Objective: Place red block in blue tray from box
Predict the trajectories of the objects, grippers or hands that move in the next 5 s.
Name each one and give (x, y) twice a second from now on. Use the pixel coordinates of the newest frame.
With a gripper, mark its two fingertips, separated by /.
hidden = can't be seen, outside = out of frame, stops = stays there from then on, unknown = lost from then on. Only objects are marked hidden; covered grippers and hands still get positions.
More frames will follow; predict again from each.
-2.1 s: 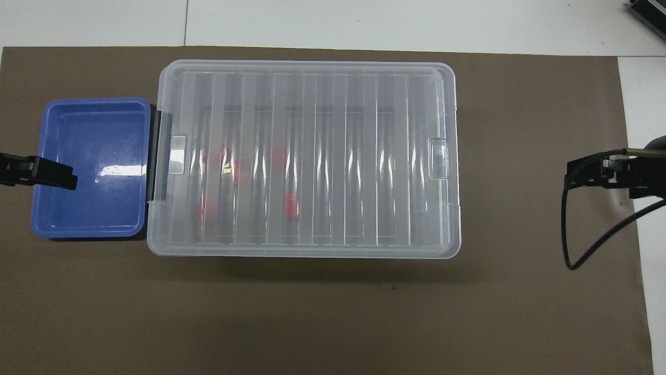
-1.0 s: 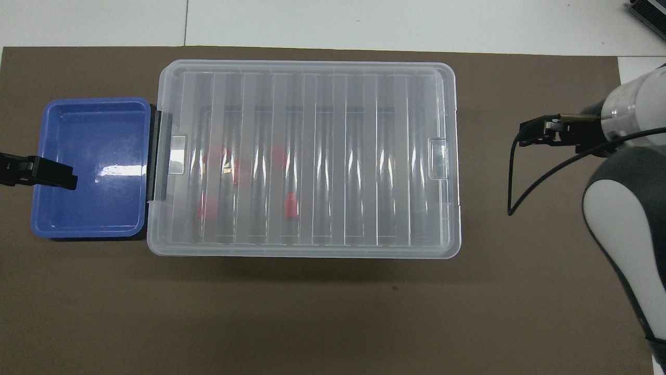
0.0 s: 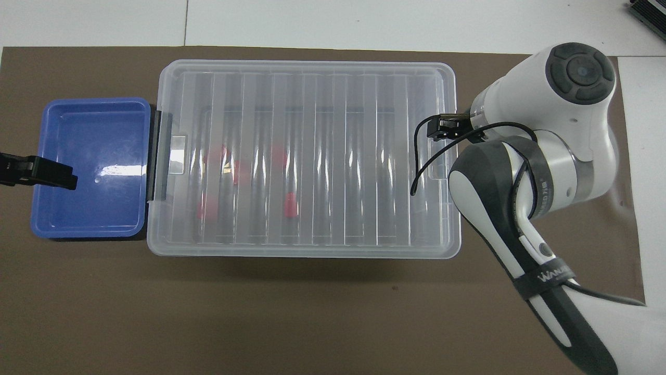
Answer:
clear plastic box lid: (306, 158) (309, 158) (325, 158) (363, 159) (394, 160) (416, 160) (425, 160) stops
robot's left gripper: (70, 182)/(12, 179) (70, 182)/(12, 179) (75, 185)/(18, 181) (74, 186)/(17, 184) (165, 162)/(112, 176) (219, 153)/(176, 172) (251, 167)/(214, 180) (265, 171)/(231, 183) (257, 170)/(223, 177) (252, 171)/(233, 175) (243, 175)/(230, 178)
robot's right gripper: (478, 139)/(438, 136) (479, 150)/(439, 147) (508, 146)/(467, 146) (545, 139)/(503, 145) (570, 138)/(529, 149) (592, 136)/(554, 152) (599, 136)/(560, 153) (607, 146)/(559, 152) (618, 152)/(561, 147) (632, 171)/(573, 164) (632, 172)/(573, 165)

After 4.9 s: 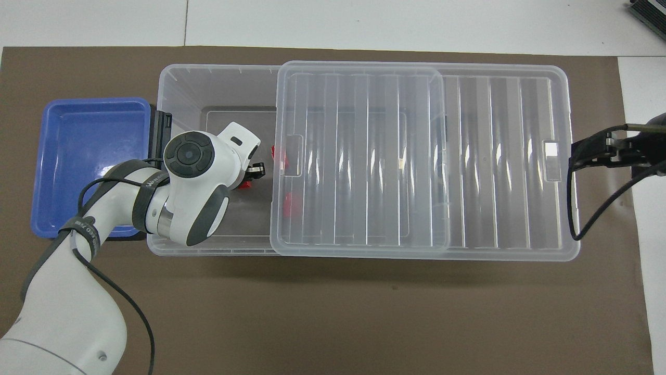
clear plastic box lid: (425, 160) (425, 160) (425, 160) (425, 160) (425, 160) (425, 160) (425, 160) (403, 160) (373, 159) (338, 159) (318, 158)
red block: (242, 177) (197, 166) (101, 158) (48, 155) (68, 163) (87, 170) (94, 173) stops
robot's left gripper: (248, 175)/(235, 177) (208, 162)/(192, 165) (114, 153)/(96, 155) (57, 148)/(39, 149) (76, 163)/(61, 164) (94, 172)/(79, 173) (101, 173)/(88, 174) (104, 172)/(86, 174) (78, 160)/(55, 161) (76, 160)/(28, 160) (20, 172)/outside
robot's right gripper: (632, 172)/(573, 165) (633, 173)/(575, 165) (637, 165)/(586, 157) (625, 160)/(622, 159) (620, 165)/(620, 165) (596, 163)/(595, 163) (578, 163)/(578, 163) (555, 161)/(554, 161) (523, 163)/(523, 163) (490, 167)/(490, 167) (471, 167)/(471, 168)

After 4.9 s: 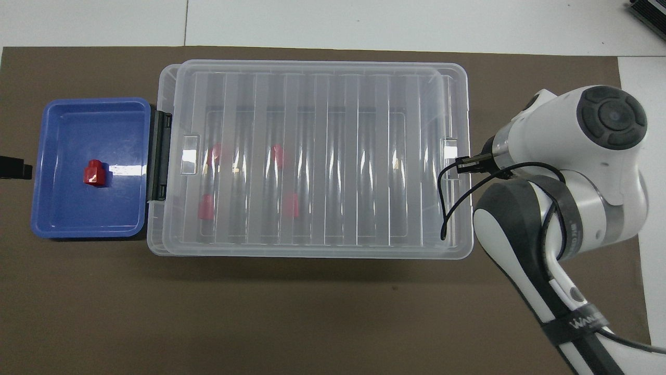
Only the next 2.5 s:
clear plastic box lid: (321, 158) (306, 158) stops
robot's left gripper: (26, 170)/outside (23, 175)/outside (35, 172)/outside (41, 163)/outside (48, 161)/outside (48, 167)/outside
robot's right gripper: (473, 167)/(473, 167) (461, 170)/(460, 170) (474, 165)/(474, 165) (555, 172)/(527, 170) (638, 165)/(580, 155) (641, 178)/(581, 168)

